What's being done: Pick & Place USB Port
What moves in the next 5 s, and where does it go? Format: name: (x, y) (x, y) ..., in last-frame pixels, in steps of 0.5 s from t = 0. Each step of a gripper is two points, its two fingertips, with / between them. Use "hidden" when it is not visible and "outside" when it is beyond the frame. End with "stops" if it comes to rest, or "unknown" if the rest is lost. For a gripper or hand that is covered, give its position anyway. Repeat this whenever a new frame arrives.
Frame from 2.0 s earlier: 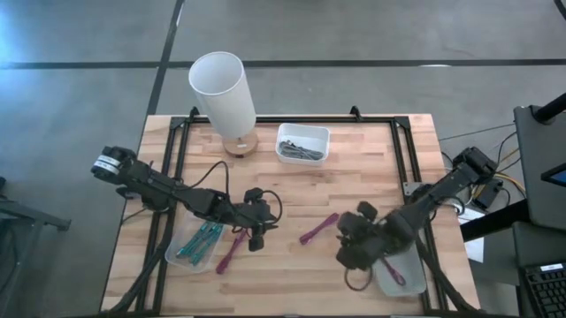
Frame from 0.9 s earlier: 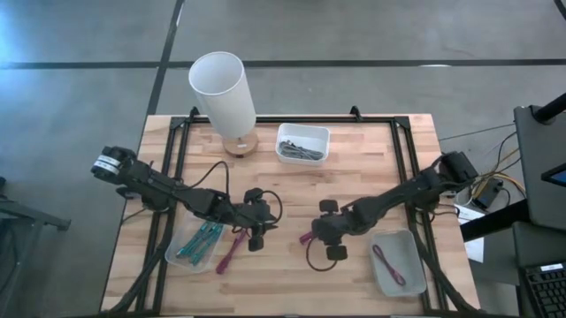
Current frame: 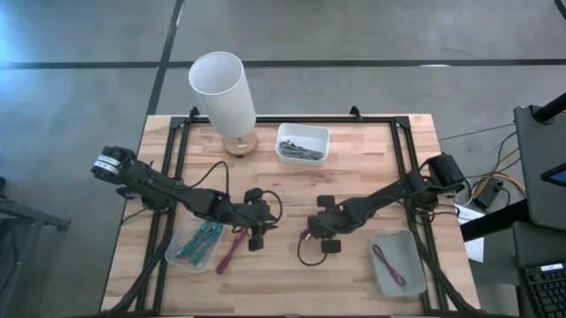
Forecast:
magenta cable bundle: (319, 228) (314, 226) (330, 238) (364, 252) (389, 256) (392, 256) (393, 258) (394, 261) (398, 263) (402, 265) (404, 267)
robot's right gripper: (318, 229)/(317, 226) (315, 229)/(315, 229) (331, 243)/(331, 243) (368, 257)/(368, 257) (395, 258)/(395, 258) (392, 257)/(392, 257) (391, 261)/(391, 261) (391, 260)/(391, 260) (393, 261)/(393, 261) (405, 267)/(407, 266) (392, 277)/(397, 272)

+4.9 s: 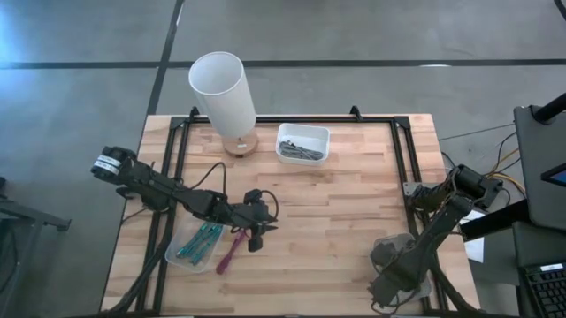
magenta cable bundle: (231, 253) (231, 253) (231, 253) (231, 253) (231, 253) (230, 253) (229, 252) (242, 250) (272, 233) (296, 244) (296, 246)
robot's left gripper: (277, 221)/(277, 227) (265, 231)/(266, 237) (242, 233)/(243, 239) (238, 238)/(240, 243) (234, 238)/(237, 243) (235, 240)/(238, 245) (237, 242)/(238, 242) (252, 244)/(252, 244) (275, 234)/(275, 234) (298, 243)/(298, 243) (298, 243)/(298, 244)
robot's right gripper: (399, 276)/(403, 271) (344, 264)/(347, 258) (318, 249)/(321, 242) (314, 242)/(316, 236) (316, 241)/(318, 236) (312, 244)/(314, 239) (306, 248)/(308, 243) (305, 248)/(307, 242) (308, 243)/(308, 235) (298, 241)/(299, 233) (295, 246)/(295, 237)

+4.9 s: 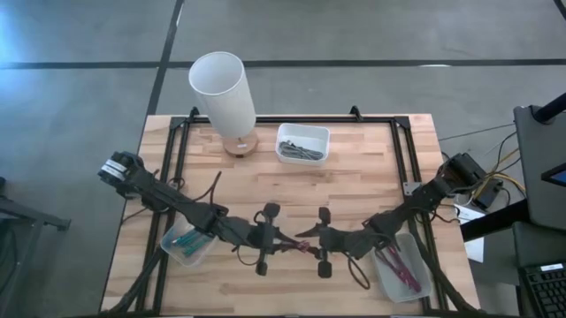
magenta cable bundle: (296, 246) (294, 245) (296, 243) (298, 242) (299, 241) (301, 243) (335, 251) (372, 256) (389, 260) (391, 263) hidden
robot's right gripper: (295, 246)/(295, 237) (296, 250)/(296, 242) (293, 245)/(293, 237) (293, 243)/(293, 239) (294, 242)/(294, 241) (295, 243)/(296, 241) (330, 258)/(330, 256) (382, 263)/(383, 262) (393, 259)/(394, 258) (394, 266)/(396, 264) (393, 269)/(396, 265)

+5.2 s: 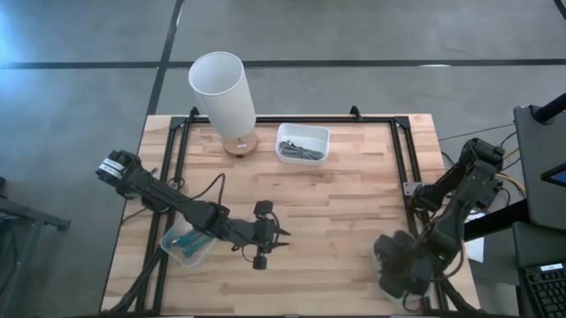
robot's left gripper: (290, 234)/(289, 242) (262, 206)/(262, 215) (241, 184)/(242, 192) (228, 179)/(229, 186) (219, 173)/(220, 181) (224, 182)/(224, 190) (222, 178)/(223, 185) (224, 183)/(225, 190) (221, 178)/(222, 185) stops
robot's right gripper: (382, 273)/(384, 268) (351, 242)/(351, 237) (333, 220)/(332, 217) (341, 209)/(340, 206) (345, 193)/(345, 190) (347, 195)/(347, 192) (350, 190)/(350, 188) (350, 194)/(350, 192) (354, 196)/(353, 193) stops

